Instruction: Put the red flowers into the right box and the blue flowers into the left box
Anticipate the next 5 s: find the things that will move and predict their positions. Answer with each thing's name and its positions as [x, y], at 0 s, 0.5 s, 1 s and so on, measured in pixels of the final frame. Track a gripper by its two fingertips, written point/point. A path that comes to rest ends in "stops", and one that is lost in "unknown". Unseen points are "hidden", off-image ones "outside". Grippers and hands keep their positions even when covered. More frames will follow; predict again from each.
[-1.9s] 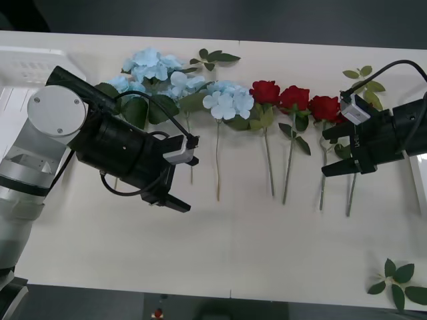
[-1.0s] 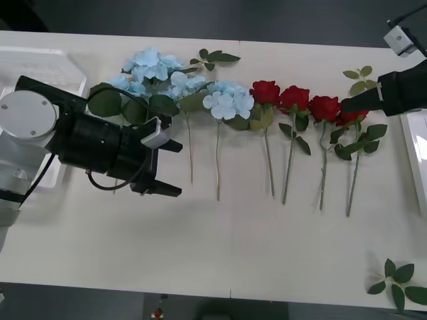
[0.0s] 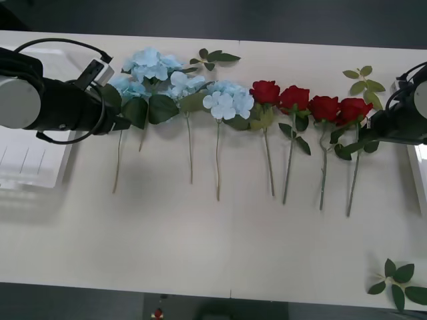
red rose: [356, 145] [356, 145] [353, 143] [396, 104] hidden hidden hidden hidden hidden hidden hidden
blue hydrangea: [120, 119] [120, 119] [120, 119] [119, 118] [118, 119] [118, 118] [116, 127] [105, 123] [80, 81] [53, 47] [31, 61]
robot's left gripper: [127, 123]/[100, 103] [127, 128]/[93, 127] [139, 116]/[105, 117] [137, 118]/[104, 118] [139, 128]/[106, 124] [127, 126]/[118, 125] [125, 131]/[124, 131] [102, 131]/[102, 131] [71, 87]/[71, 87] [44, 64]/[44, 64] [3, 77]/[3, 77]
robot's right gripper: [364, 134]/[402, 139] [335, 151]/[370, 154] [343, 151]/[353, 152] [391, 107]/[391, 107] outside outside outside outside [384, 118]/[421, 124] [333, 114]/[371, 121] [311, 132]/[346, 136]

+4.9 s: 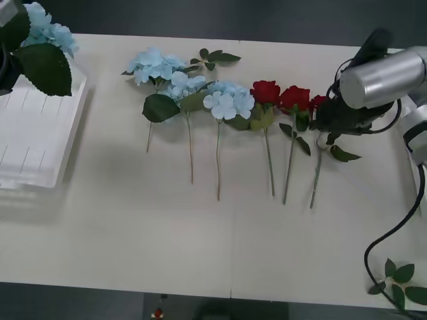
red rose: [326, 141] [321, 140] [316, 139] [317, 138] [340, 135] [396, 112] [420, 82] hidden hidden hidden hidden
blue hydrangea: [29, 60] [36, 63] [42, 67] [22, 75] [11, 86] [29, 105] [33, 112] stops
robot's left gripper: [7, 73]/[6, 73] [20, 73]/[20, 73] [40, 78]/[39, 78] outside outside [17, 98]/outside [32, 105]/outside [69, 78]/[49, 93] [124, 84]/[104, 93] [148, 87]/[124, 89] [151, 86]/[127, 87]
robot's right gripper: [313, 126]/[349, 130] [304, 144]/[337, 151] [295, 144]/[327, 149] [310, 142]/[318, 143] [323, 146]/[324, 146] [399, 114]/[399, 114] outside outside outside outside outside

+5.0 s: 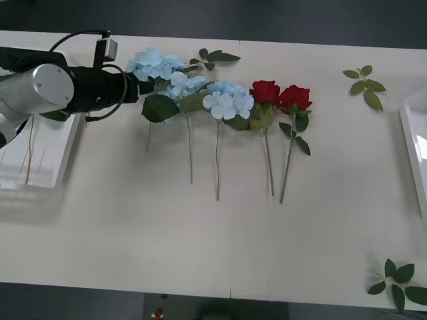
red rose: [294, 132] [294, 132] [294, 132] [294, 132] [293, 132] [293, 132] [309, 127] [379, 84] hidden hidden hidden
blue hydrangea: [156, 86] [156, 86] [156, 86] [157, 86] [155, 85] [148, 84] [125, 77] [79, 42] [25, 23] [5, 29] [7, 28]
robot's left gripper: [151, 86]/[127, 87] [158, 88]/[133, 89] [164, 93]/[137, 93] [171, 107]/[151, 104] [159, 103]/[159, 103] [145, 101]/[145, 101] [112, 98]/[112, 98] [63, 61]/[63, 61] outside outside outside
robot's right gripper: outside [368, 119]/[407, 120] [311, 123]/[347, 132] [292, 135]/[325, 146] [277, 132]/[308, 140] [290, 138]/[297, 140] [294, 139]/[294, 139] [382, 91]/[383, 91] outside outside outside

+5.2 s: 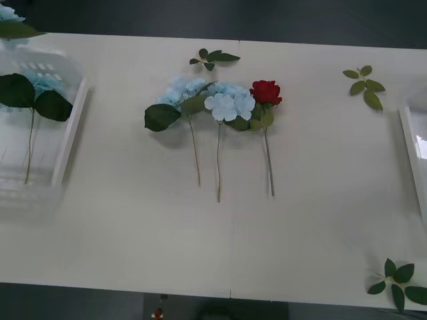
red rose: [266, 125] [266, 125] [266, 125] [266, 125] [266, 125] [266, 125] [266, 125] [267, 126] [296, 111] [347, 82] [398, 54]
blue hydrangea: [7, 28] [9, 26] [17, 54] [20, 64] stops
robot's left gripper: outside outside outside outside [34, 87]/[19, 87] [96, 95]/[85, 96] [142, 104]/[129, 102] [177, 125]/[161, 119] [182, 116]/[166, 121] [178, 127]/[161, 134] [183, 117]/[164, 125]
robot's right gripper: outside outside outside [400, 98]/outside [325, 126]/[350, 133] [271, 138]/[294, 143] [258, 141]/[279, 146] [257, 129]/[275, 132] [267, 135]/[267, 135] [294, 123]/[294, 123] [402, 72]/[403, 72]

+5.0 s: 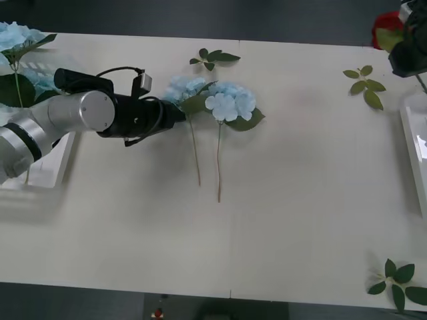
blue hydrangea: [184, 117] [184, 116] [185, 112] [186, 105] [182, 106] [179, 108] [173, 113] [152, 115] [139, 120] [145, 125] [154, 127]
robot's left gripper: [184, 117]/[165, 124] [188, 108]/[168, 117] [189, 109]/[168, 114] [188, 104]/[170, 107] [178, 103]/[178, 104] [177, 109]/[177, 109] [172, 113]/[172, 113] [144, 111]/[144, 111] [144, 121]/[129, 119] [146, 134]/[121, 124] [166, 139]/[142, 126]
robot's right gripper: [411, 71]/[412, 71] outside outside outside outside outside [410, 161]/outside [374, 178]/[382, 141] [334, 167]/[340, 141] [337, 154]/[345, 128] [337, 154]/[344, 129]

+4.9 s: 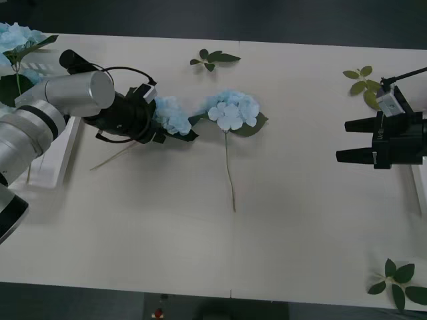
blue hydrangea: [20, 64] [20, 64] [20, 64] [20, 64] [20, 64] [20, 64] [20, 64] [22, 64] [30, 62] [33, 59] [33, 59]
blue hydrangea: [153, 127] [159, 126] [158, 126] [116, 99] [64, 59] [25, 21] hidden [2, 57] [7, 57] [9, 53] [19, 79]
robot's left gripper: [163, 139]/[139, 127] [163, 136]/[154, 131] [157, 133]/[157, 133] [132, 119]/[132, 119] [60, 68]/[60, 68] outside outside outside outside outside outside
robot's right gripper: [337, 154]/[345, 128] [341, 155]/[345, 128] [344, 155]/[348, 129] [342, 144]/[348, 118] [334, 155]/[339, 131] [338, 147]/[343, 123] stops

